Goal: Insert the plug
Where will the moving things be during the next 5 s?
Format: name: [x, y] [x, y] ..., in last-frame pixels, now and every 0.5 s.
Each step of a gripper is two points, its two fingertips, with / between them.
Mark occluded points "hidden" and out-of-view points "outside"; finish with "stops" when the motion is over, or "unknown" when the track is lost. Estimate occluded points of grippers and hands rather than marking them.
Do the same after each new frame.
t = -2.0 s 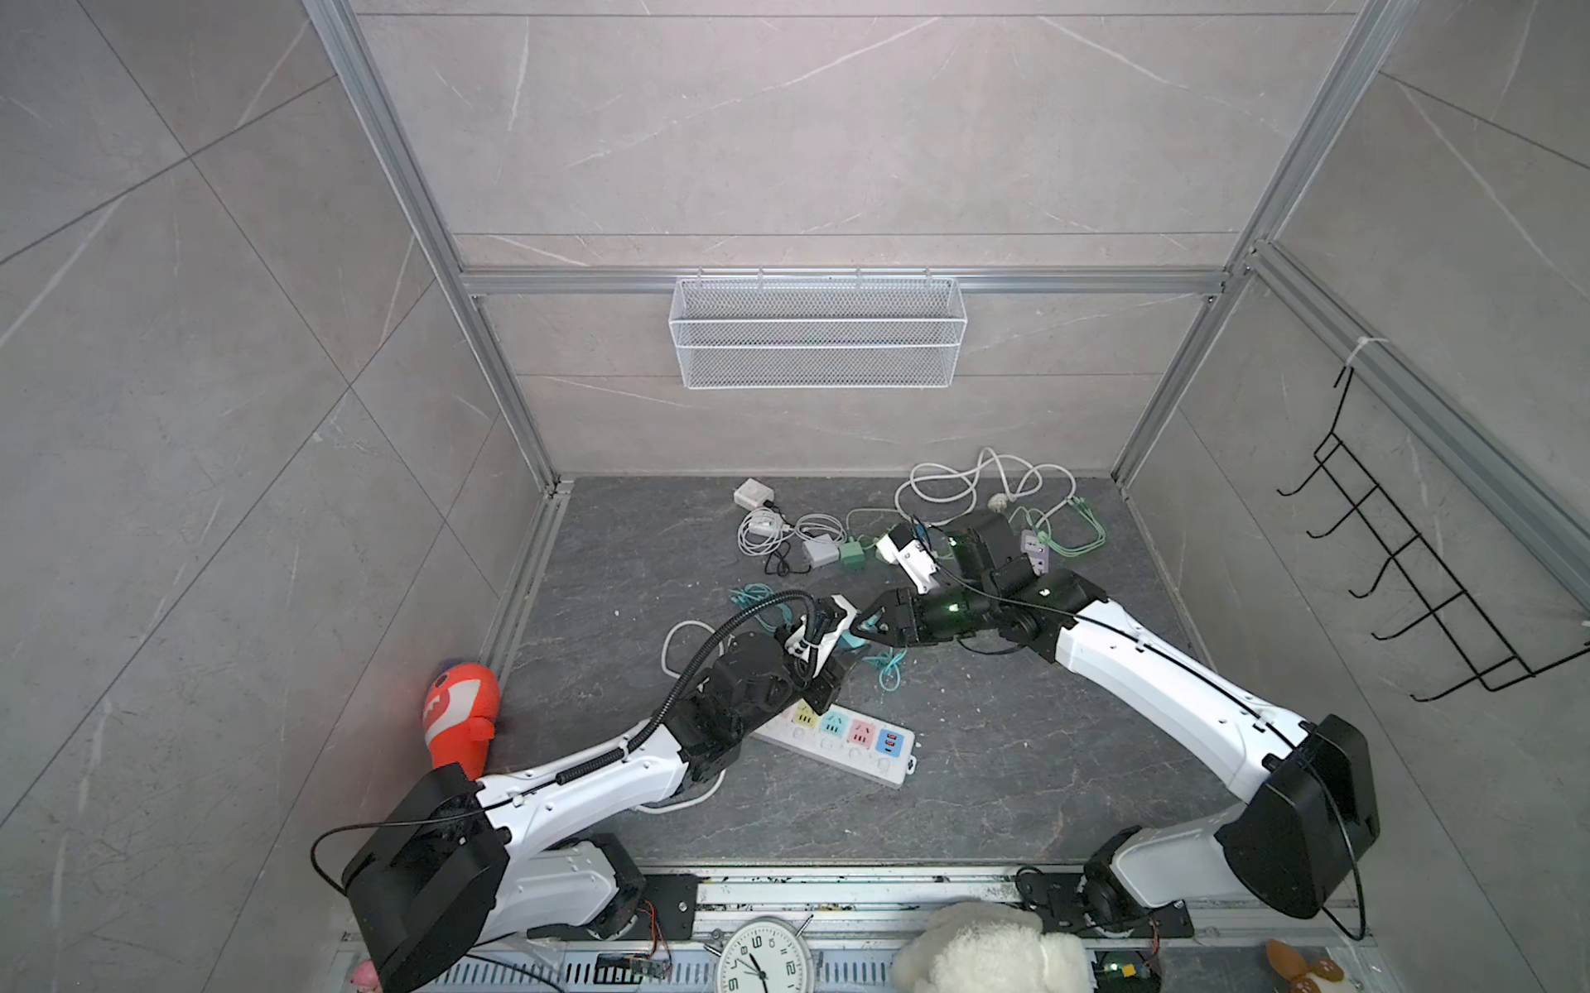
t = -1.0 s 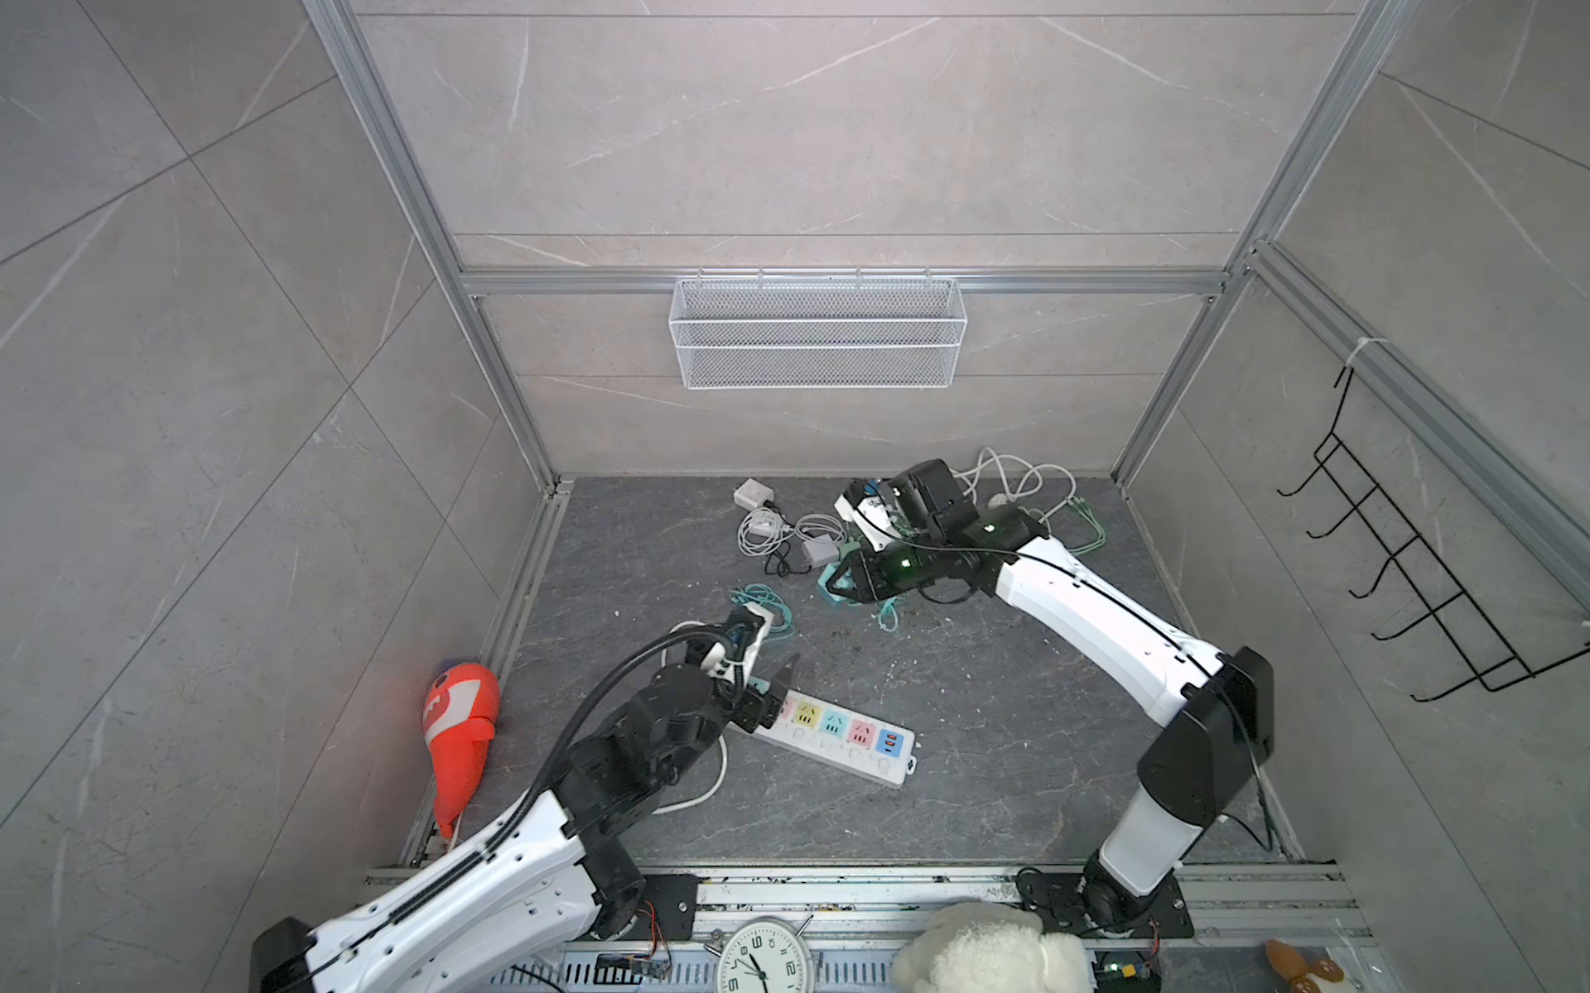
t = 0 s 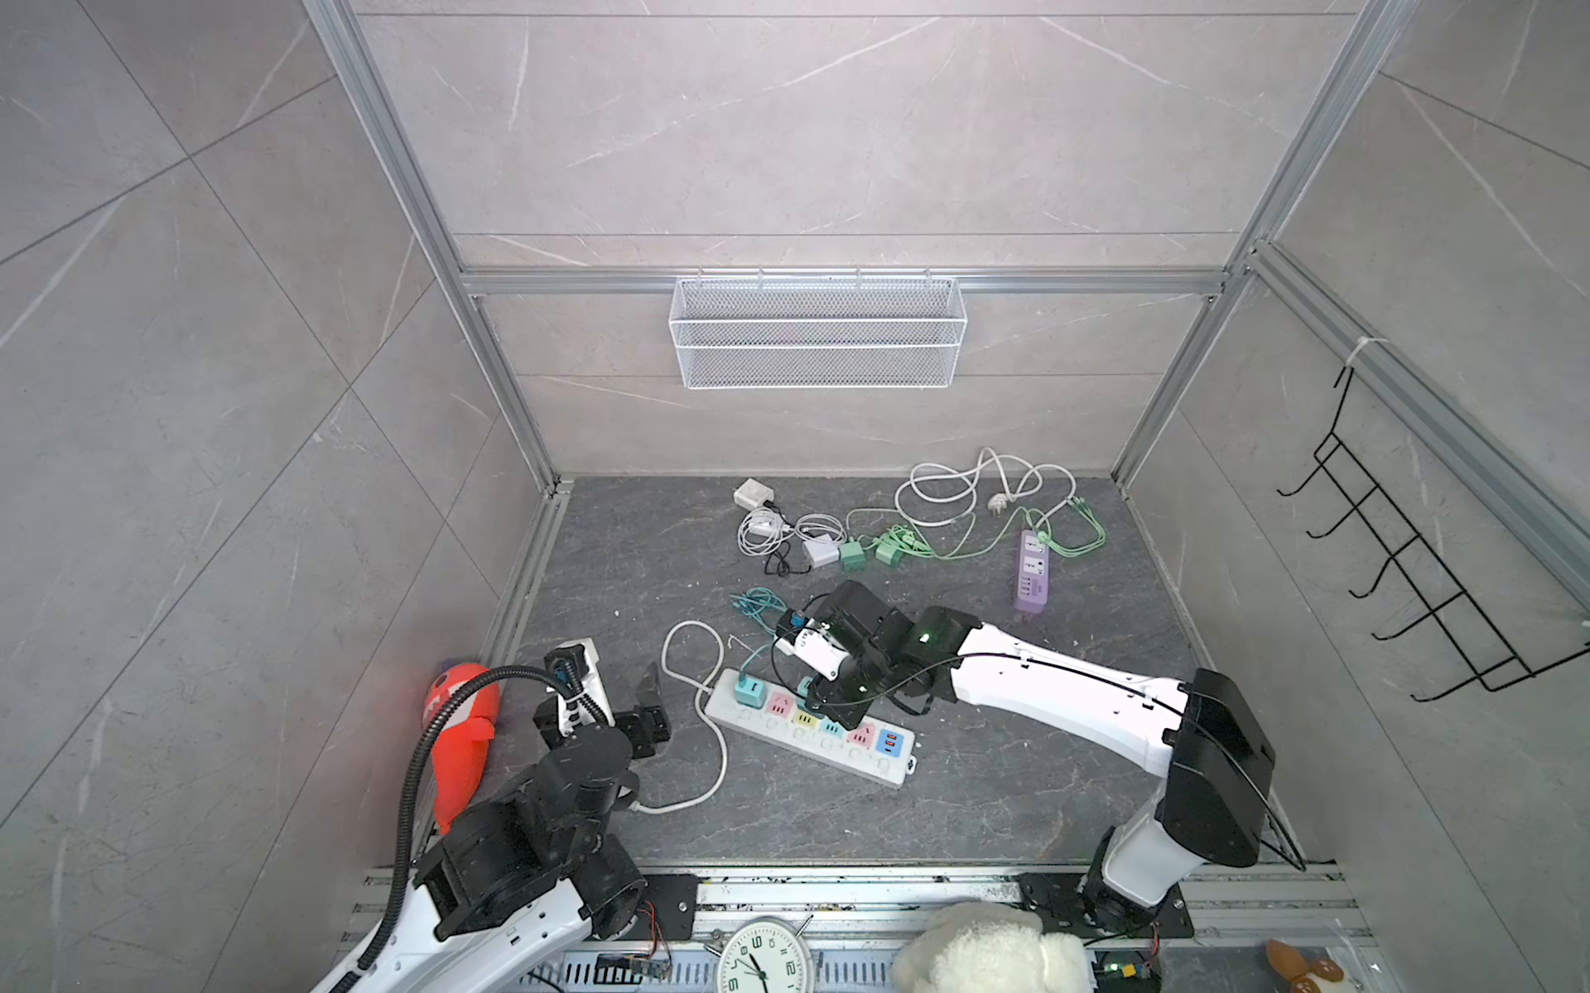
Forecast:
teal charger plug: [807, 693] hidden hidden hidden hidden hidden [773, 698] stops
robot's left gripper: [588, 679]/[654, 668] [605, 680]/[669, 669] [604, 680]/[668, 669] [608, 677]/[672, 667] [609, 674]/[673, 664] [610, 672]/[676, 662] [622, 668]/[693, 660] [646, 645]/[720, 640] [651, 622]/[720, 615] [650, 592]/[713, 578] [693, 539]/[747, 528]
robot's right gripper: [810, 705]/[820, 691] [777, 714]/[787, 699] [765, 712]/[773, 696] [772, 703]/[780, 688] [771, 704]/[780, 689] [772, 709]/[781, 694] [779, 726]/[798, 694] [786, 740]/[804, 709] [800, 743]/[817, 715] [787, 671]/[799, 652] [831, 712]/[846, 690]

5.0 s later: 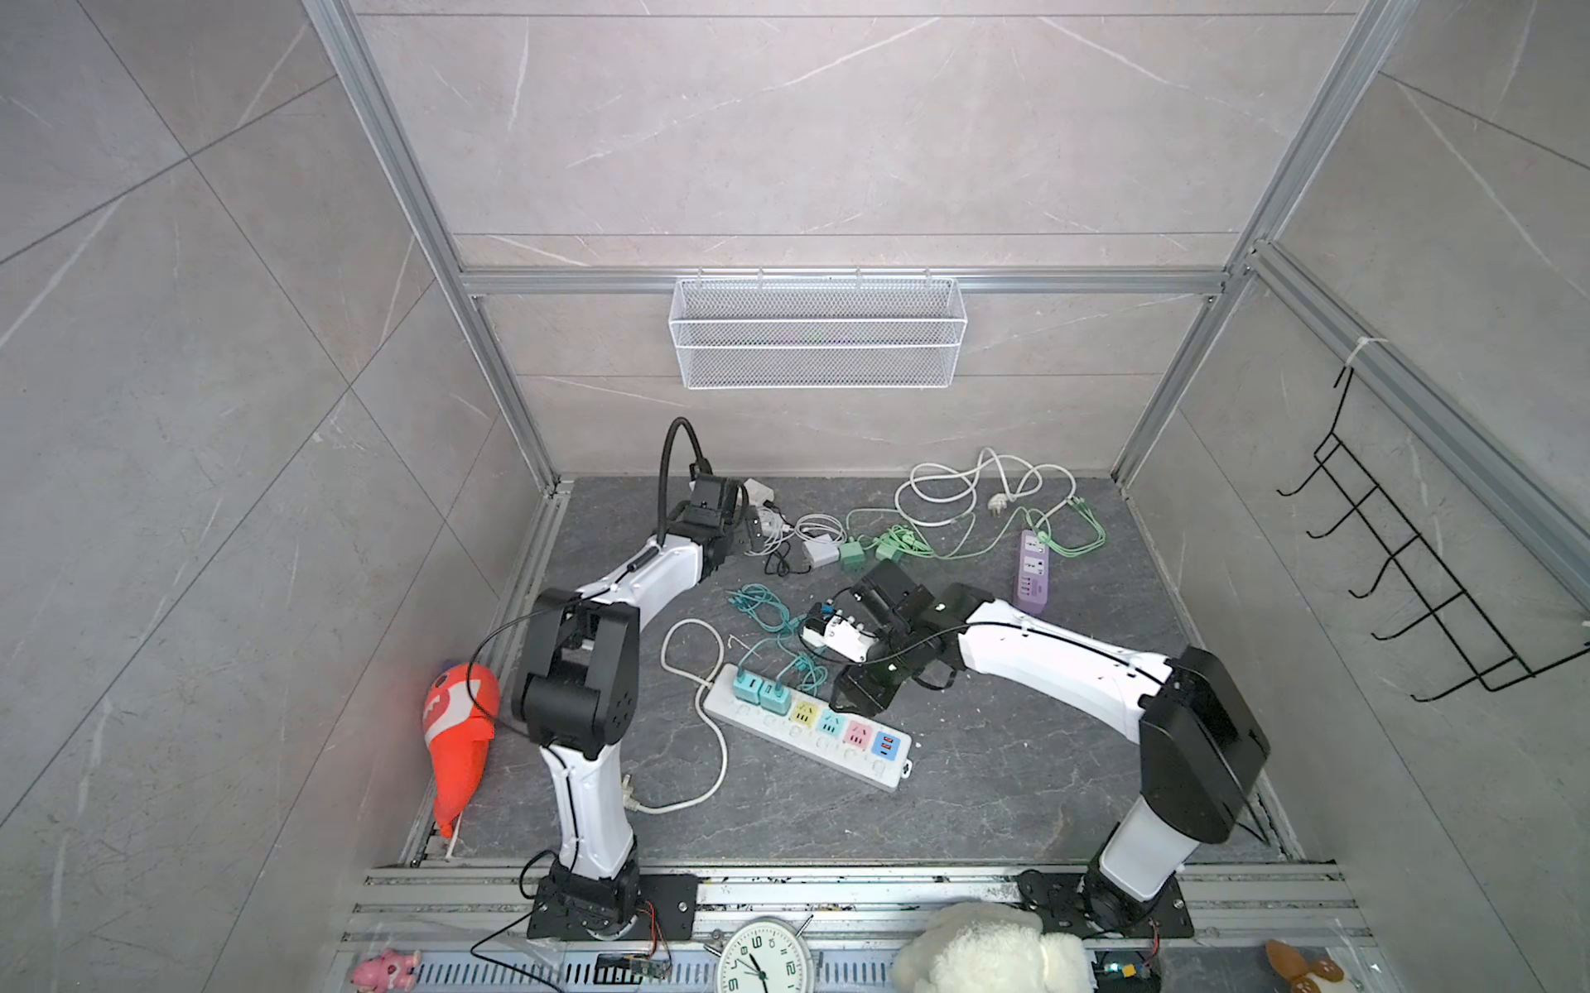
white charger with coiled cable: [765, 526] [765, 526] [765, 526] [766, 527] [767, 534] [755, 568] [747, 594] stops
robot's left gripper: [695, 535]/[749, 524] [721, 504]/[768, 493] [726, 502]/[768, 486] [736, 510]/[773, 492] [738, 520]/[770, 507] [726, 558]/[758, 546] [715, 582]/[756, 567] [713, 608]/[755, 594] [716, 597]/[758, 590] [728, 594]/[770, 601] [722, 596]/[763, 607]
robot's right gripper: [833, 709]/[848, 686] [858, 654]/[881, 638] [860, 659]/[882, 643] [858, 650]/[880, 634] [836, 590]/[860, 578] [799, 528]/[822, 521] [782, 569]/[805, 561] [780, 576]/[804, 570] [781, 571]/[805, 565] [789, 578]/[813, 572] [794, 580]/[818, 575]

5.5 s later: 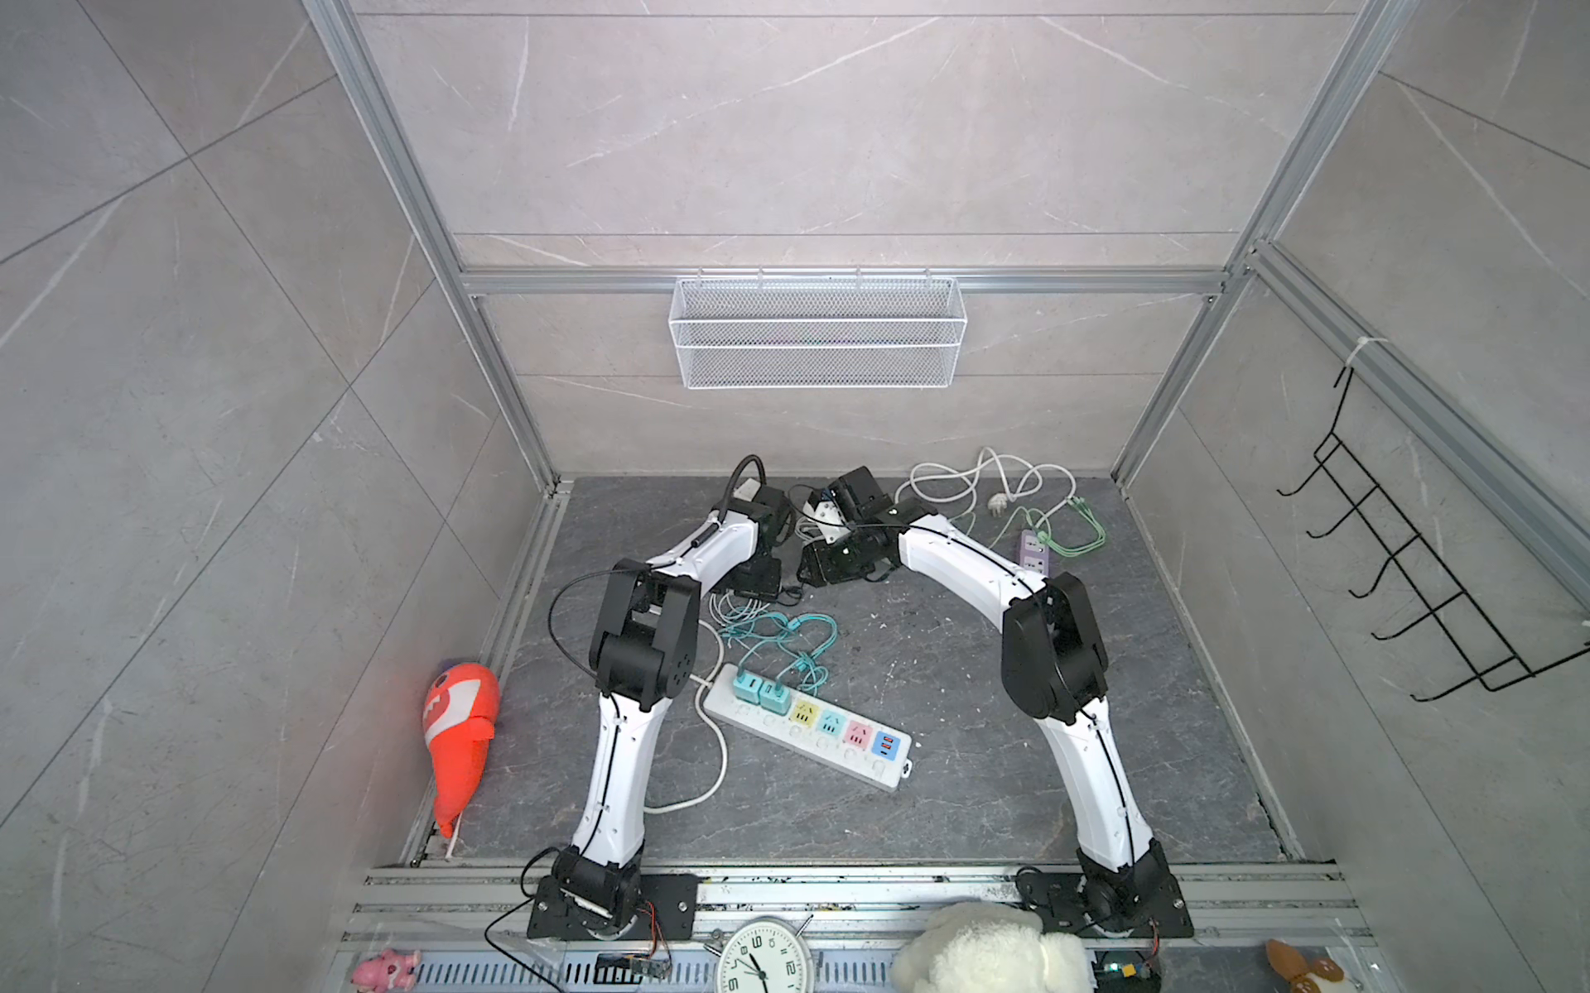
robot's left gripper: [726, 592]/[762, 598] [738, 604]/[778, 597] [729, 588]/[772, 592] [713, 552]/[753, 564] [727, 546]/[761, 564] [727, 557]/[759, 578] [716, 570]/[749, 592] [713, 587]/[747, 610] [723, 609]/[756, 634] [728, 595]/[758, 625] [739, 583]/[766, 613]

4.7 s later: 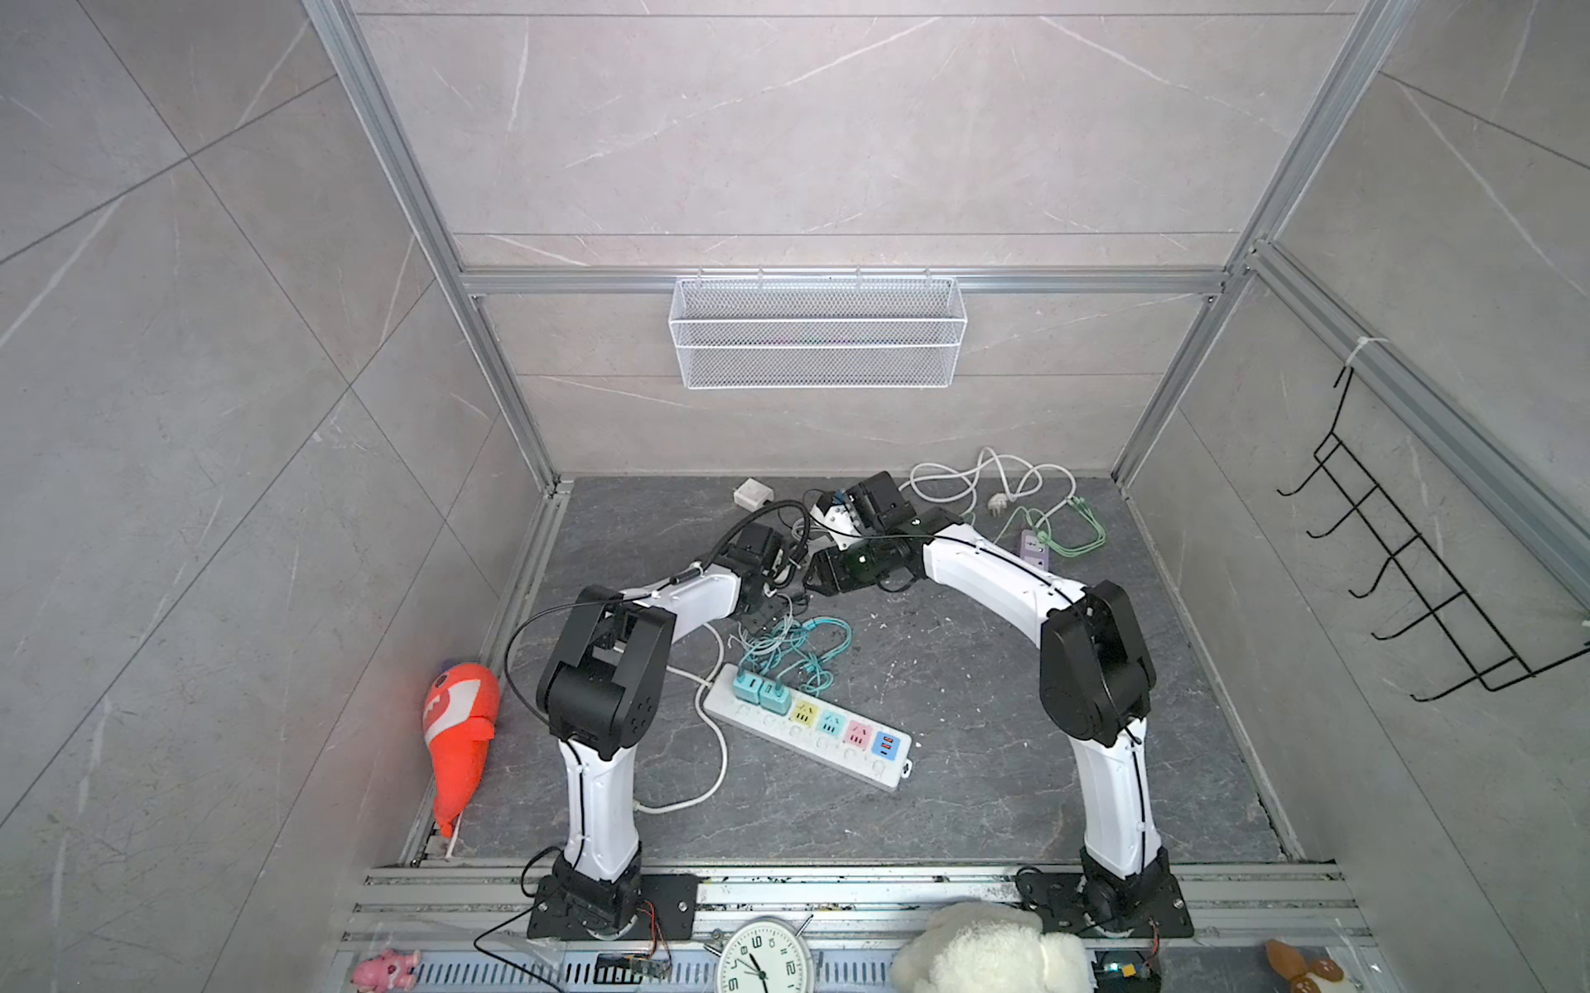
white charger with coiled cable: [765, 613] [764, 611] [764, 611] [765, 608] [760, 598] [756, 570] [757, 530] [806, 543] [871, 583] [879, 600] [886, 615]
robot's left gripper: [736, 587]/[764, 618] [735, 587]/[765, 615] [730, 595]/[761, 620] [728, 606]/[755, 626] [731, 607]/[753, 622] [691, 550]/[715, 562] [696, 511]/[726, 515] [827, 550]/[853, 566] [854, 580]/[878, 601] [869, 593]/[891, 617] [871, 598]/[893, 623]
robot's right gripper: [804, 584]/[826, 578] [805, 587]/[828, 581] [805, 587]/[828, 581] [805, 587]/[828, 581] [820, 589]/[843, 583] [847, 585]/[873, 578] [880, 582]/[909, 578] [941, 577]/[971, 579] [887, 528]/[907, 530] [869, 570]/[892, 567] [883, 595]/[909, 589]

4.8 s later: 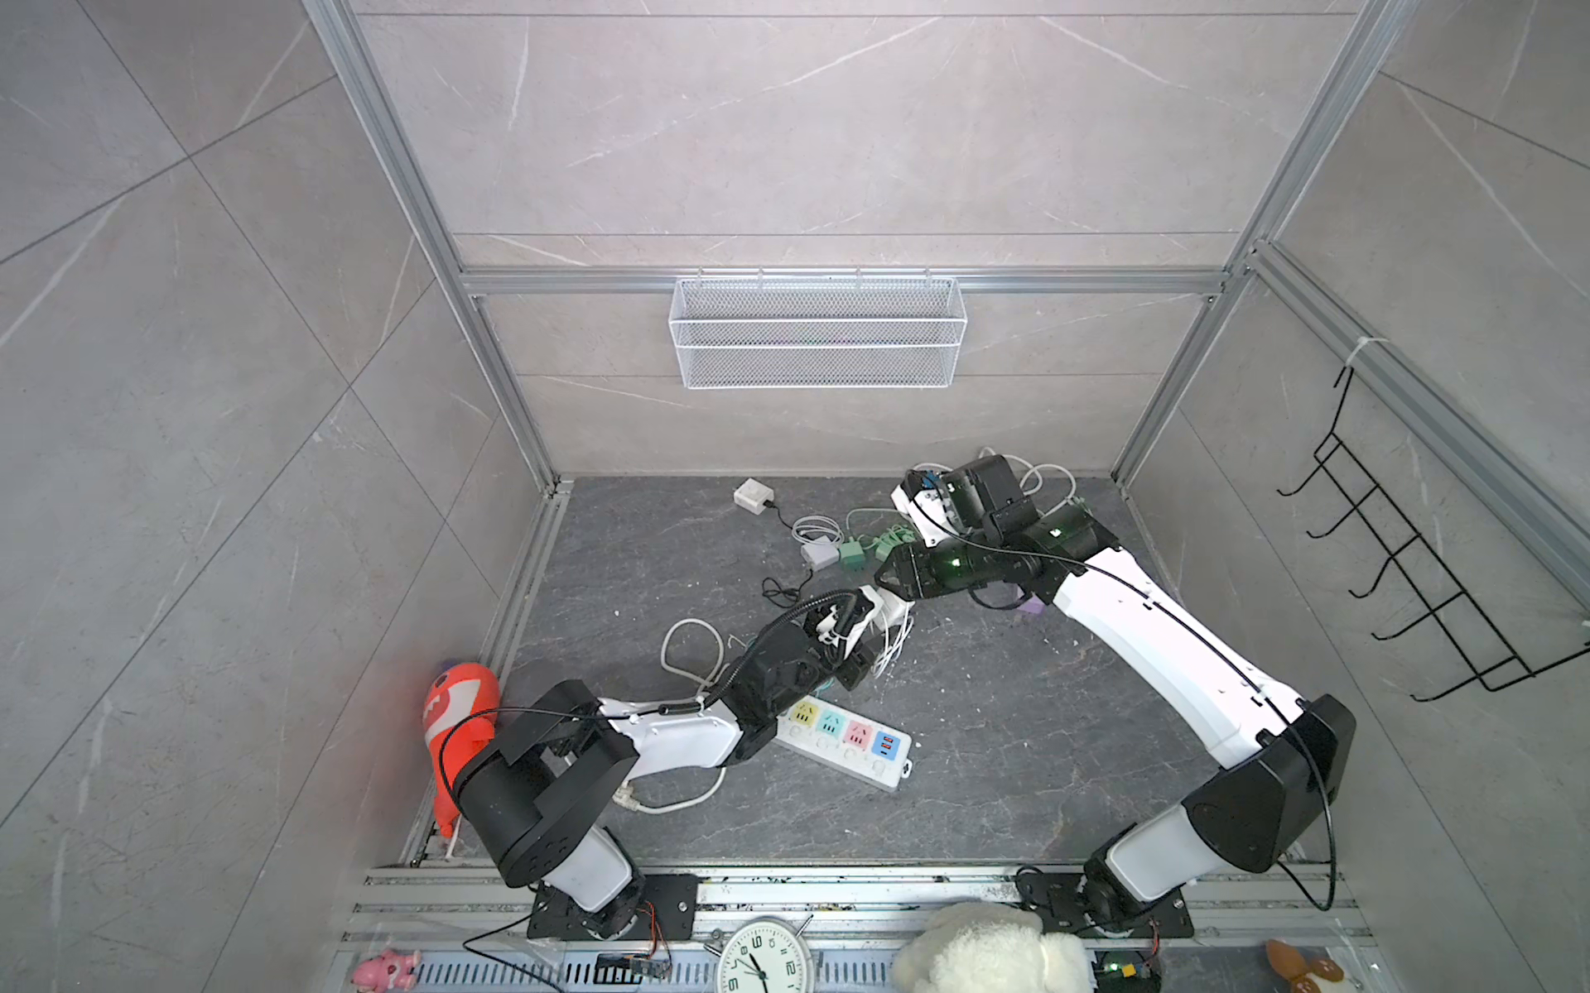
white charger with coiled cable: [887, 613] [885, 618] [885, 620] [886, 622] [899, 606] [891, 586] [847, 594] [832, 595] [830, 594] [846, 621] [876, 660]
robot's left gripper: [874, 600]/[896, 625] [871, 600]/[893, 625] [871, 602]/[893, 626] [870, 607]/[892, 632] [867, 592]/[901, 635] [802, 595]/[843, 633] [771, 601]/[814, 616] [794, 604]/[833, 618] [800, 616]/[839, 631] [779, 604]/[823, 624] [757, 612]/[803, 631]
robot's right gripper: [876, 580]/[902, 575] [883, 602]/[908, 596] [880, 604]/[903, 598] [881, 607]/[894, 603] [896, 593]/[911, 589] [896, 562]/[910, 556] [837, 598]/[848, 586] [830, 593]/[841, 582] [826, 586]/[837, 575] [848, 625]/[858, 614] [873, 656]/[884, 645]

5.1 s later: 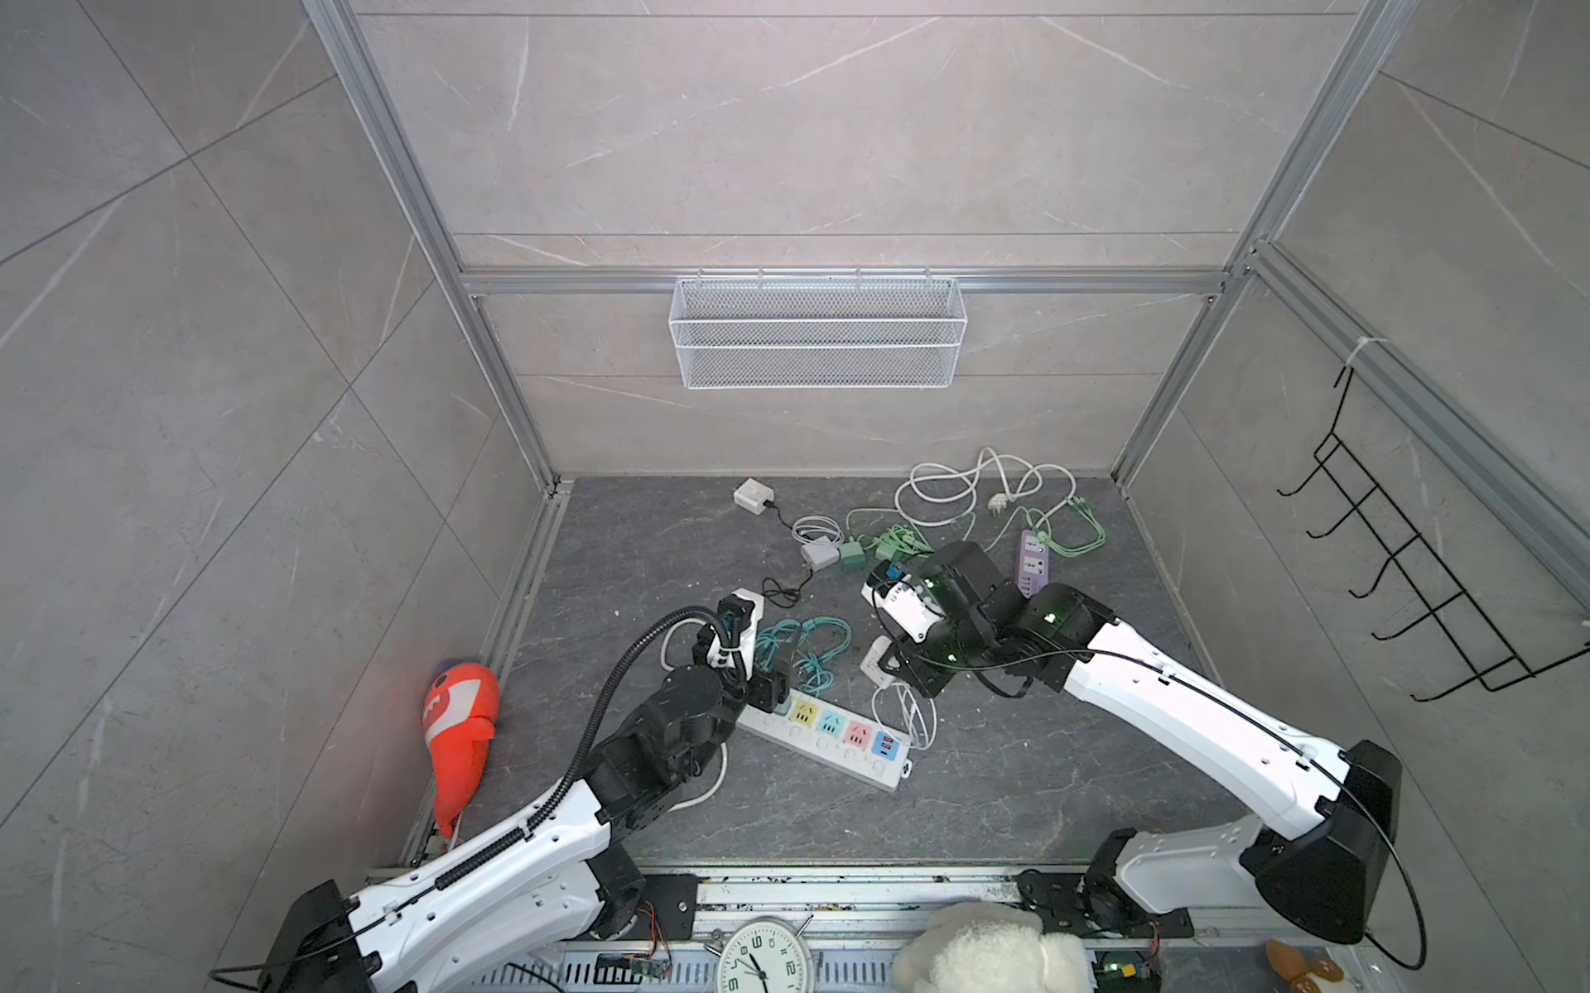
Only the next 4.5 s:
white charger with coiled cable: [882, 668] [887, 690] [835, 717] [852, 720] [869, 723] [912, 740] [894, 745] [876, 751] [830, 742] [806, 733]
robot's left gripper: [751, 611]/[797, 629] [710, 616]/[759, 631] [702, 624]/[752, 640] [710, 627]/[759, 643] [713, 626]/[760, 641] [723, 623]/[770, 639] [722, 615]/[770, 634] [722, 613]/[770, 633] [717, 613]/[766, 631] [696, 618]/[746, 633]
robot's right gripper: [883, 664]/[895, 653] [869, 672]/[880, 658] [819, 707]/[829, 692] [806, 722]/[816, 706] [836, 723]/[846, 707] [913, 724]/[927, 711] [910, 738]/[924, 726] [861, 725]/[874, 712] [799, 724]/[810, 709] [772, 718]/[781, 703]

